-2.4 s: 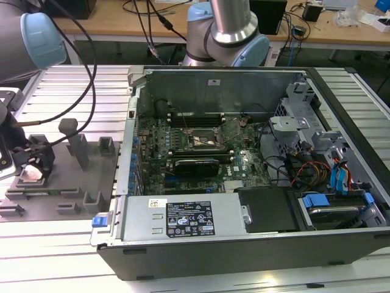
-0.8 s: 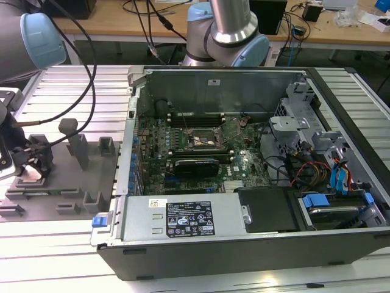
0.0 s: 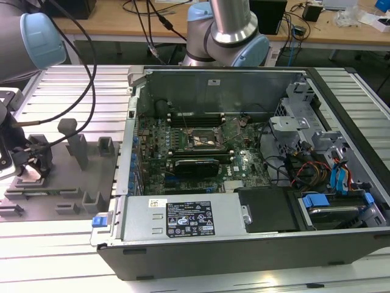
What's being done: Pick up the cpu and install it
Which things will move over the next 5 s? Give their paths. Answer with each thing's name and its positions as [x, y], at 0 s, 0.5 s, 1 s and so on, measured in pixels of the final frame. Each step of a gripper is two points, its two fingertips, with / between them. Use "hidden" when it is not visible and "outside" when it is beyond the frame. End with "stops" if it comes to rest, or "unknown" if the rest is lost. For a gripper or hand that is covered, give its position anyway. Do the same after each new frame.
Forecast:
silver CPU chip: [31, 173] [31, 172] [30, 171] [30, 170] [27, 168] [24, 164] [21, 160] [16, 155] [13, 152] [11, 149] [10, 147]
gripper: [48, 174]/[28, 174] [47, 173]/[27, 173] [47, 173]/[27, 173] [47, 173]/[27, 172] [45, 170]/[25, 170] [43, 167]/[22, 167] [40, 163]/[19, 163] [37, 159]/[15, 158] [34, 155]/[12, 155] [33, 154]/[11, 153] [32, 151]/[9, 151]

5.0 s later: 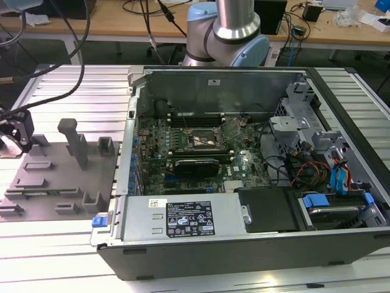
silver CPU chip: [10, 147] [7, 144] [4, 140] [2, 138] [1, 136] [0, 133] [0, 131] [0, 129] hidden hidden hidden
gripper: [32, 151]/[9, 151] [29, 147]/[5, 147] [26, 144]/[3, 143] [25, 142]/[1, 141] [23, 139]/outside [22, 137]/outside [20, 135]/outside [18, 132]/outside [15, 127]/outside [12, 124]/outside [11, 122]/outside

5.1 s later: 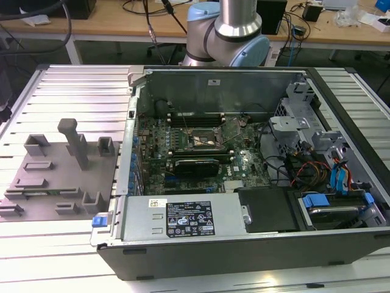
gripper: [11, 122]/outside [9, 119]/outside [6, 116]/outside [3, 112]/outside [0, 107]/outside outside outside outside [3, 104]/outside [9, 104]/outside [21, 104]/outside

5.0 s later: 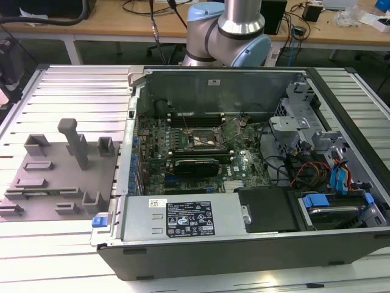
silver CPU chip: [0, 99] [12, 99] [23, 98] [34, 98] [44, 98] [54, 98] [67, 98] [84, 98] [97, 98] [111, 98] [127, 98]
gripper: [21, 104]/outside [30, 104]/[2, 103] [44, 104]/[16, 103] [57, 104]/[30, 103] [67, 104]/[40, 103] [76, 103]/[49, 102] [89, 103]/[62, 102] [104, 103]/[77, 102] [115, 103]/[88, 102] [129, 103]/[103, 102] [143, 103]/[117, 102]

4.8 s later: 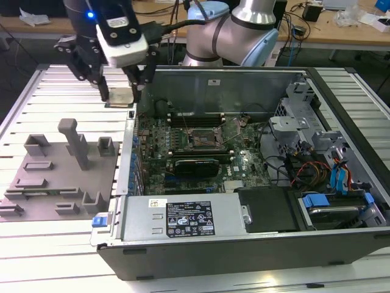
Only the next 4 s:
silver CPU chip: [120, 98] [136, 98] [149, 97] [161, 97] [173, 97] [180, 97] [186, 98] [189, 99] [191, 101]
gripper: [138, 103]/[112, 102] [152, 103]/[126, 102] [166, 102]/[140, 102] [179, 102]/[153, 101] [189, 102]/[164, 101] [198, 102]/[172, 101] [198, 102]/[172, 101] [201, 103]/[175, 102] [204, 105]/[179, 104]

